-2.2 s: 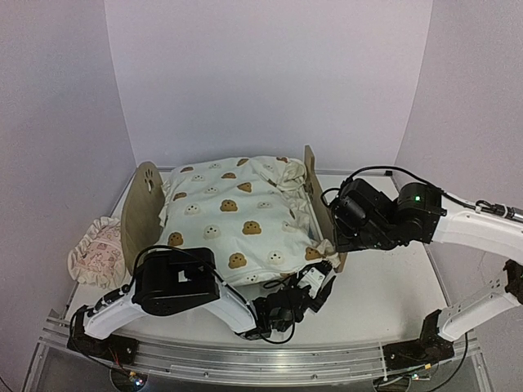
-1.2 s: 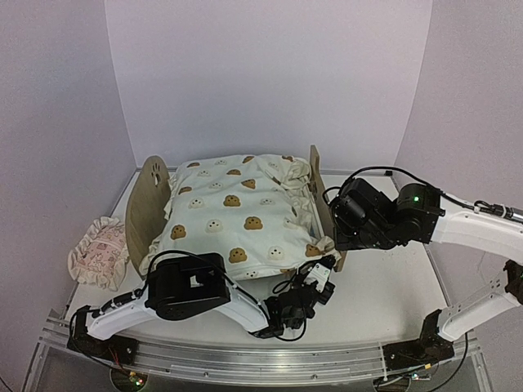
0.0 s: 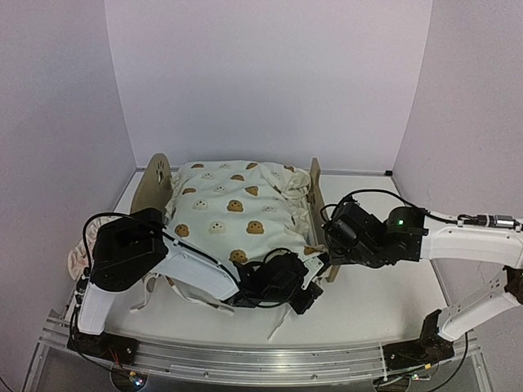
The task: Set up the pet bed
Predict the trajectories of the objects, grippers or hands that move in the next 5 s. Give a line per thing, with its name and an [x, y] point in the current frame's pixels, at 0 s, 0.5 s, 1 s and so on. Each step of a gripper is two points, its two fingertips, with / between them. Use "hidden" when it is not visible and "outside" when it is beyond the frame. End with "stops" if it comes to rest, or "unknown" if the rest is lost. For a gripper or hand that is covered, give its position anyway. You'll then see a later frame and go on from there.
wooden pet bed frame: [234, 225] [232, 228] [229, 225] [227, 224] [227, 224] [226, 223] [221, 221] [216, 219] stops
cream bear-print cushion with ties: [236, 220] [233, 222] [230, 220] [229, 219] [229, 219] [227, 218] [222, 216] [218, 213] stops
robot's left gripper: [320, 291]/[320, 291] [315, 294]/[315, 294] [316, 300]/[316, 300] [312, 297]/[312, 297] [307, 297]/[312, 300] [292, 291]/[302, 297] [271, 296]/[288, 306] [268, 293]/[289, 307] [255, 275]/[283, 294] [238, 282]/[265, 300] [236, 282]/[262, 300]
robot's right gripper: [337, 246]/[340, 246] [332, 251]/[336, 251] [327, 245]/[331, 244] [326, 242]/[343, 240] [333, 266]/[353, 264] [326, 283]/[345, 285] [307, 283]/[328, 285] [312, 274]/[333, 276] [302, 289]/[321, 289] [292, 287]/[307, 286] [294, 291]/[303, 291]

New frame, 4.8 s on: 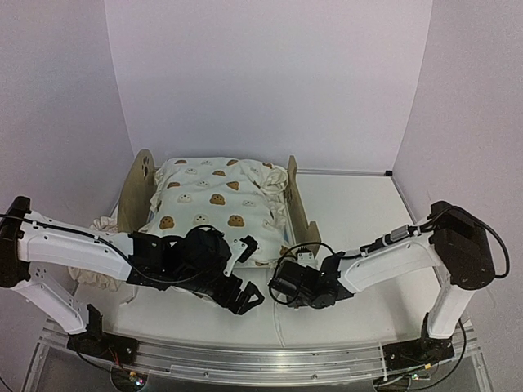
wooden pet bed frame: [216, 219] [216, 219] [216, 219] [217, 217] [226, 207] [230, 205] stops
cream bear-print cushion with ties: [218, 213] [218, 213] [218, 213] [219, 212] [226, 202] stops
robot's left gripper: [236, 282]/[262, 300] [236, 282]/[261, 300] [231, 282]/[255, 296] [221, 268]/[242, 279] [217, 254]/[237, 263] [229, 264]/[249, 276] [242, 293]/[253, 301] [266, 310]/[278, 319] [293, 314]/[297, 316] [297, 322]/[308, 329] [253, 292]/[271, 302]
robot's right gripper: [294, 291]/[306, 290] [298, 291]/[298, 291] [319, 300]/[319, 300] [323, 303]/[323, 303] [312, 309]/[312, 309] [304, 311]/[304, 311] [294, 307]/[294, 307] [308, 305]/[308, 305] [321, 293]/[321, 293] [324, 293]/[324, 293] [292, 313]/[292, 313]

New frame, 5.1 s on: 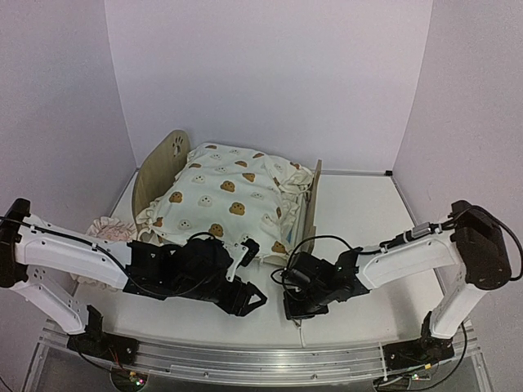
robot's left gripper: [248, 291]/[265, 301] [237, 284]/[255, 293] [246, 283]/[264, 292] [257, 275]/[274, 282] [261, 274]/[277, 281] [264, 279]/[279, 286] [266, 281]/[281, 288] [273, 267]/[288, 273] [281, 266]/[296, 271] [283, 267]/[294, 271] [290, 265]/[296, 266]
robot's right gripper: [287, 314]/[287, 314] [276, 315]/[287, 315] [297, 315]/[315, 311] [299, 327]/[312, 323] [310, 322]/[310, 322] [320, 299]/[327, 295] [330, 308]/[347, 300] [320, 317]/[332, 311] [325, 315]/[325, 315] [329, 318]/[329, 318] [329, 320]/[329, 320]

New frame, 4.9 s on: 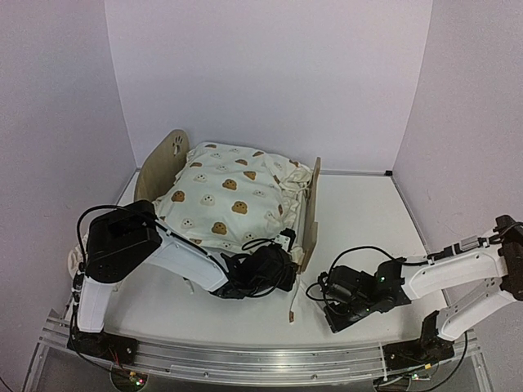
robot's left gripper: [289, 265]/[296, 267] [292, 265]/[292, 265] [284, 270]/[284, 270] [286, 268]/[286, 268] [281, 270]/[281, 270] [277, 270]/[277, 270] [276, 271]/[278, 272] [277, 273]/[280, 274] [276, 278]/[284, 280] [253, 265]/[267, 268] [244, 256]/[258, 258]
robot's right gripper: [329, 320]/[329, 320] [326, 314]/[326, 314] [319, 291]/[319, 291] [309, 277]/[309, 277] [299, 271]/[299, 271] [298, 270]/[298, 270] [291, 272]/[291, 272] [287, 268]/[287, 268] [282, 260]/[282, 260] [279, 259]/[279, 259] [273, 257]/[273, 257]

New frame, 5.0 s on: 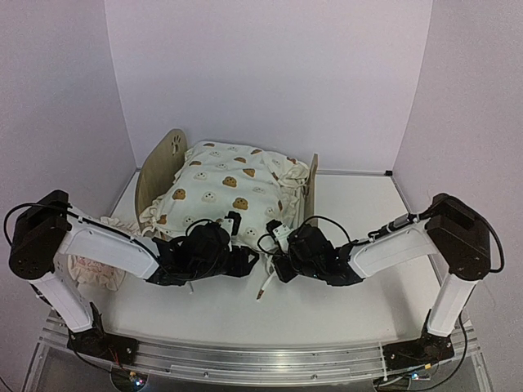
robot's left gripper: [243, 255]/[258, 257] [252, 261]/[263, 263] [256, 256]/[266, 257] [262, 259]/[268, 260] [268, 259]/[268, 259] [268, 259]/[268, 259] [269, 258]/[269, 258] [266, 261]/[266, 261] [265, 264]/[265, 264] [261, 269]/[261, 269] [262, 270]/[262, 270]
robot's right gripper: [274, 257]/[274, 257] [273, 259]/[273, 259] [272, 261]/[272, 261] [272, 261]/[272, 261] [272, 261]/[272, 261] [278, 265]/[288, 258] [290, 282]/[307, 278] [260, 292]/[279, 289] [253, 294]/[272, 291] [256, 294]/[270, 291] [266, 292]/[266, 292]

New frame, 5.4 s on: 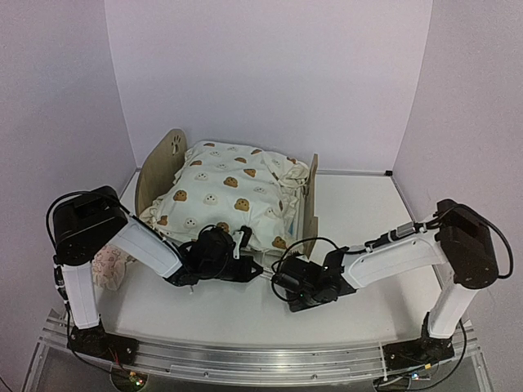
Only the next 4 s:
robot's left gripper: [261, 270]/[261, 270] [254, 266]/[254, 266] [241, 254]/[241, 254] [230, 253]/[230, 253] [218, 258]/[223, 258] [202, 254]/[213, 255] [193, 251]/[204, 252] [192, 240]/[201, 240] [190, 239]/[201, 240]
robot's right gripper: [299, 297]/[299, 297] [321, 282]/[321, 282] [330, 260]/[330, 260] [336, 238]/[336, 238] [334, 236]/[342, 236] [320, 183]/[332, 186] [314, 208]/[316, 209] [322, 252]/[323, 252] [328, 229]/[339, 231]

